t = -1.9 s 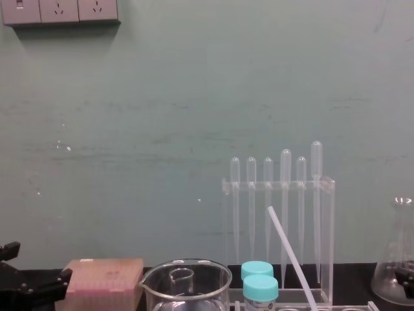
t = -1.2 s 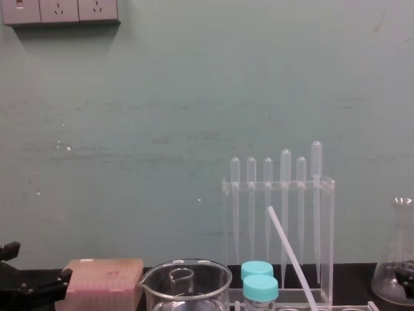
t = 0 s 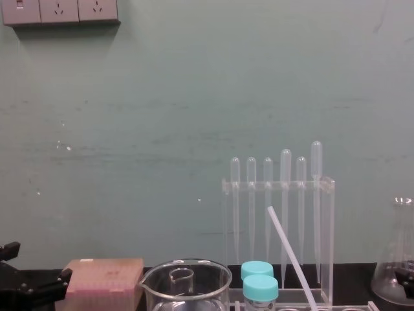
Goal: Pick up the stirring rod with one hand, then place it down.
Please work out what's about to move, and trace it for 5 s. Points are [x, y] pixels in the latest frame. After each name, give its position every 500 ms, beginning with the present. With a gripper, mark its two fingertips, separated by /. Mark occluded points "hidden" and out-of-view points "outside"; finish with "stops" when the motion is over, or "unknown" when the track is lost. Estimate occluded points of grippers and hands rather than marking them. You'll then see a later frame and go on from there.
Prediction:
white plastic stirring rod: [303, 284] [303, 284] [303, 284] [303, 284] [303, 284] [303, 284] [303, 284] [305, 284] [315, 238] [329, 193] [347, 149]
right black gripper: [398, 274]/[413, 260] [365, 242]/[402, 229] [316, 224]/[361, 217] [271, 232]/[315, 226] [257, 241]/[299, 233] [256, 245]/[296, 235] [264, 242]/[288, 236] [276, 240]/[282, 238] [292, 188]/[300, 186] [310, 138]/[319, 137] [331, 92]/[339, 92]

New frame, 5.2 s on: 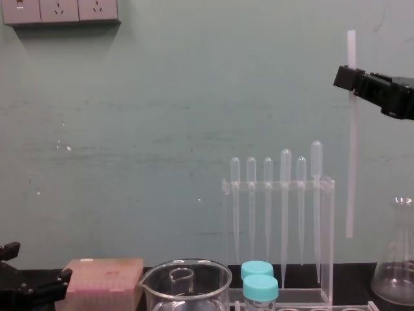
white plastic stirring rod: [353, 134] [350, 140] [349, 144] [351, 148] [352, 151] [352, 152] [351, 155] [340, 180] [323, 215] [314, 238] [316, 262]
right black gripper: [338, 77]/[346, 76] [335, 83]/[342, 83] [333, 88]/[341, 87] [334, 92]/[342, 91] [335, 95]/[342, 93] [335, 96]/[342, 94] [333, 99]/[341, 97] [323, 126]/[330, 123] [306, 164]/[313, 161] [296, 189]/[303, 186] [297, 214]/[304, 212]

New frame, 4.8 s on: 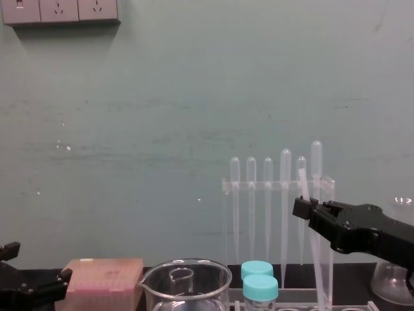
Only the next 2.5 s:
white plastic stirring rod: [316, 257] [318, 274] [311, 277] [299, 283] stops
right black gripper: [297, 207]/[304, 205] [298, 228]/[305, 225] [294, 227]/[308, 221] [287, 225]/[313, 212] [369, 255]/[394, 243] [396, 278]/[413, 263]

